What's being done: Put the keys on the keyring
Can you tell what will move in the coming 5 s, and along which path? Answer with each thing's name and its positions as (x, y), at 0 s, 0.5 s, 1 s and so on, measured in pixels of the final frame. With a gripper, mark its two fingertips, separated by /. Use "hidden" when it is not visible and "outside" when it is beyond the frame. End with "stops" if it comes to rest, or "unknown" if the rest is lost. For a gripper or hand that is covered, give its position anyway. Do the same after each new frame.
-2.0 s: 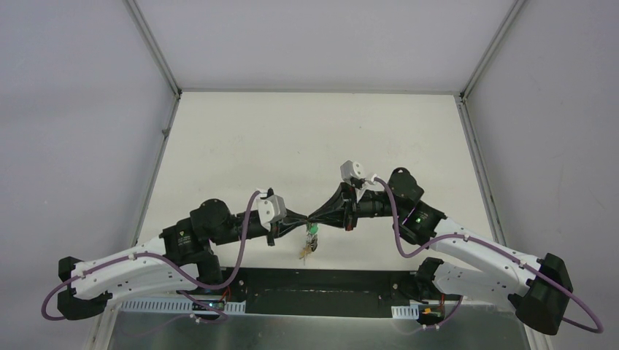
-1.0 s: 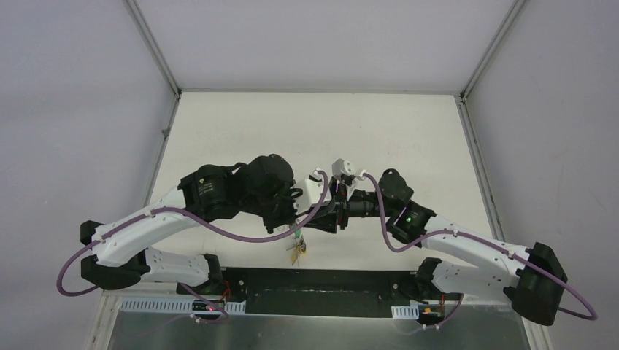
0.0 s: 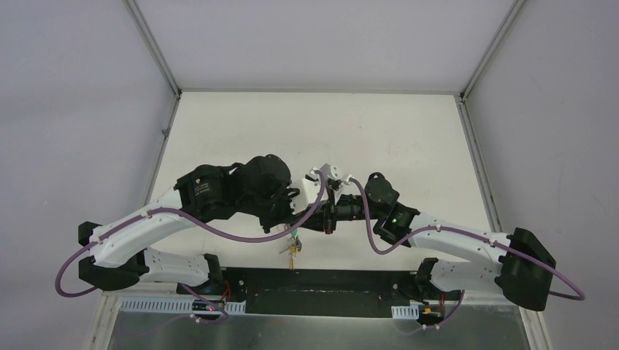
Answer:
metal keyring with colored keys: (292, 244) (296, 247) (301, 247) (304, 248) (307, 247) (302, 243) (288, 235) (291, 232) (288, 240) (289, 240) (293, 239)
robot's left gripper: (293, 220)/(293, 220) (287, 214)/(290, 225) (287, 219)/(290, 233) (298, 224)/(300, 229) (300, 228)/(300, 228) (295, 226)/(295, 226) (288, 215)/(288, 215) (286, 212)/(286, 212) (288, 216)/(288, 216) (286, 213)/(287, 220) (268, 209)/(272, 226)
robot's right gripper: (290, 221)/(290, 221) (292, 224)/(292, 223) (296, 226)/(296, 226) (296, 227)/(296, 227) (298, 227)/(298, 227) (298, 228)/(298, 223) (297, 231)/(296, 215) (292, 223)/(292, 208) (287, 217)/(287, 215) stops

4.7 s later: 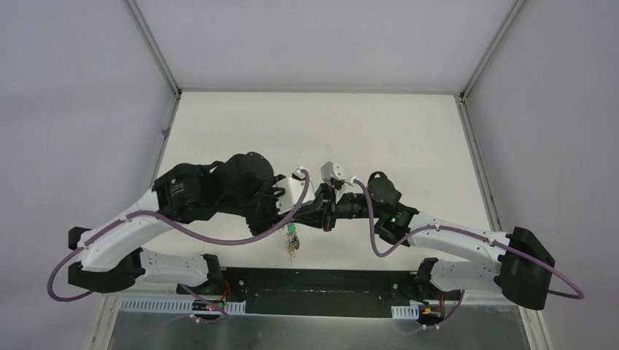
robot's left gripper: (280, 209)/(283, 225) (269, 212)/(272, 227) (283, 217)/(284, 225) (286, 221)/(286, 224) (283, 223)/(283, 228) (283, 223)/(283, 226) (284, 223)/(285, 227) (285, 222)/(285, 222) (290, 225)/(290, 225) (282, 217)/(286, 230) (284, 215)/(288, 224)

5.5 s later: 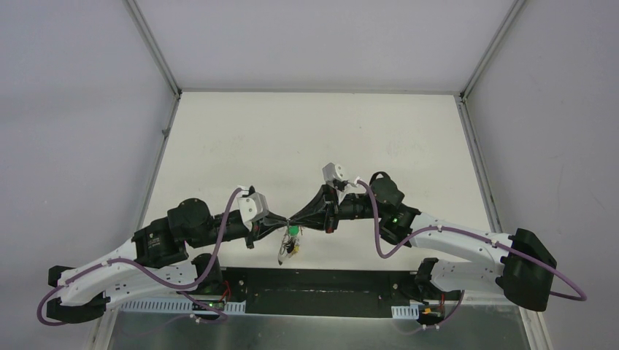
robot's left gripper: (288, 220)/(288, 220) (285, 220)/(285, 220) (280, 219)/(280, 219) (275, 223)/(275, 223) (276, 224)/(276, 224) (267, 224)/(269, 233) (274, 220)/(276, 229) (275, 224)/(276, 227) (281, 229)/(281, 229) (280, 226)/(282, 235) (256, 210)/(268, 237)
robot's right gripper: (288, 221)/(288, 221) (291, 226)/(290, 209) (288, 220)/(287, 212) (279, 224)/(278, 218) (275, 224)/(275, 224) (276, 225)/(276, 225) (277, 224)/(277, 224) (277, 222)/(277, 222) (277, 223)/(277, 222) (278, 221)/(278, 221) (279, 211)/(279, 210)

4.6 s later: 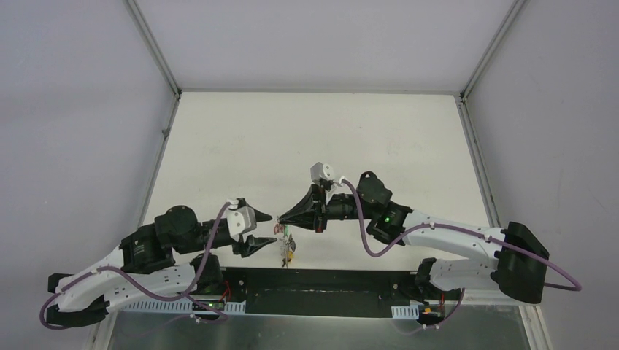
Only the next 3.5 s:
metal keyring with colored keys: (286, 244) (283, 230) (282, 225) stops
robot's left gripper: (273, 218)/(278, 237) (254, 208)/(269, 235) (250, 210)/(273, 226) (267, 202)/(292, 211) (248, 182)/(272, 184) (225, 172)/(251, 175) (216, 167)/(242, 169) (221, 162)/(246, 166)
robot's right gripper: (279, 219)/(279, 218) (273, 205)/(273, 204) (266, 192)/(274, 182) (310, 172)/(328, 160) (366, 181)/(390, 174) (389, 186)/(416, 184) (396, 171)/(423, 172) (398, 170)/(424, 171)

